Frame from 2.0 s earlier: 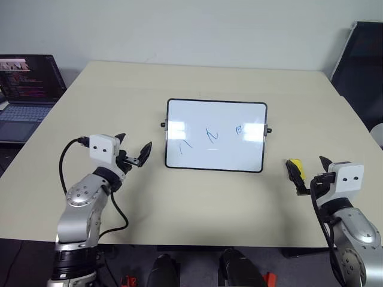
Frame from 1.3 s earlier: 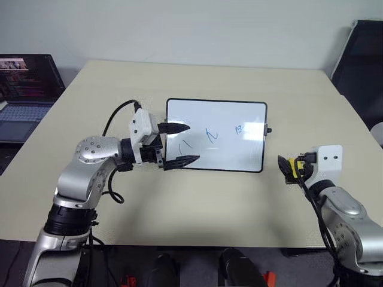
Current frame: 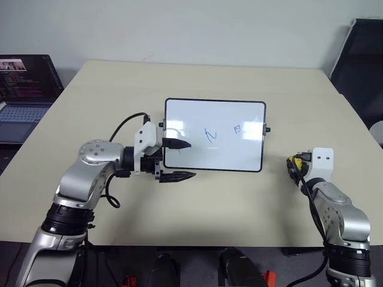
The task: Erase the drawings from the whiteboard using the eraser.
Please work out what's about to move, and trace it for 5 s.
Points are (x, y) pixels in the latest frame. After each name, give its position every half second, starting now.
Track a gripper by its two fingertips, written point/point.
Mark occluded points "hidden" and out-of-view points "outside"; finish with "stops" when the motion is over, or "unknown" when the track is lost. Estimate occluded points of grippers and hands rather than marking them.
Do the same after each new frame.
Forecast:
yellow and black eraser: (296, 167) (270, 142) (245, 124) (244, 127) (238, 135) (239, 134) (237, 135) (237, 144) (236, 153) (230, 152) (220, 138)
left gripper: (191, 145)/(196, 174) (179, 142)/(190, 168) (185, 135)/(196, 160) (185, 137)/(197, 162) (186, 138)/(197, 163) (186, 138)/(198, 163) (178, 137)/(192, 161) (160, 138)/(178, 157) (148, 142)/(168, 160) (145, 144)/(165, 161) (150, 144)/(168, 163)
right gripper: (288, 159)/(302, 158) (259, 139)/(273, 136) (235, 126)/(247, 120) (234, 127)/(247, 121) (227, 136)/(240, 129) (229, 135)/(241, 128) (226, 135)/(239, 128) (224, 142)/(237, 134) (221, 152)/(234, 143) (215, 151)/(228, 143) (208, 139)/(220, 130)

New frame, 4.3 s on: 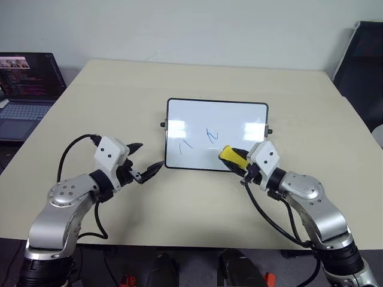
yellow and black eraser: (234, 158) (224, 144) (215, 129) (216, 127) (224, 138) (215, 140) (212, 141) (224, 146) (232, 156) (235, 166) (224, 160)
left gripper: (143, 144)/(164, 161) (148, 144)/(167, 162) (152, 145)/(170, 164) (155, 144)/(173, 164) (157, 143)/(175, 163) (159, 143)/(176, 163) (159, 143)/(176, 163) (149, 138)/(168, 156) (136, 137)/(157, 153) (135, 139)/(156, 155) (139, 143)/(159, 161)
right gripper: (218, 157)/(232, 148) (211, 144)/(223, 135) (203, 131)/(215, 122) (205, 129)/(216, 120) (214, 140)/(224, 130) (205, 143)/(214, 132) (202, 144)/(211, 133) (212, 149)/(222, 138) (217, 155)/(229, 146) (219, 165)/(232, 155) (210, 160)/(221, 150)

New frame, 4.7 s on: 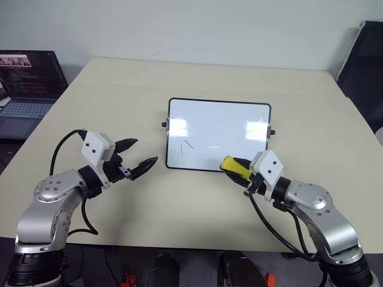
yellow and black eraser: (236, 169) (216, 155) (196, 141) (193, 138) (195, 140) (194, 154) (201, 145) (209, 141) (245, 131) (288, 152) (297, 162)
left gripper: (138, 140)/(158, 157) (140, 146)/(159, 164) (143, 151)/(160, 171) (144, 155)/(161, 174) (145, 158)/(161, 177) (147, 159)/(163, 179) (149, 157)/(164, 177) (151, 155)/(166, 175) (189, 135)/(201, 158) (235, 133)/(239, 163) (241, 136)/(242, 166)
right gripper: (220, 167)/(233, 158) (203, 155)/(214, 145) (185, 143)/(195, 132) (183, 141)/(190, 130) (185, 144)/(189, 133) (186, 160)/(187, 147) (192, 151)/(193, 138) (199, 146)/(200, 134) (235, 133)/(246, 123) (276, 148)/(293, 147) (284, 150)/(305, 148)

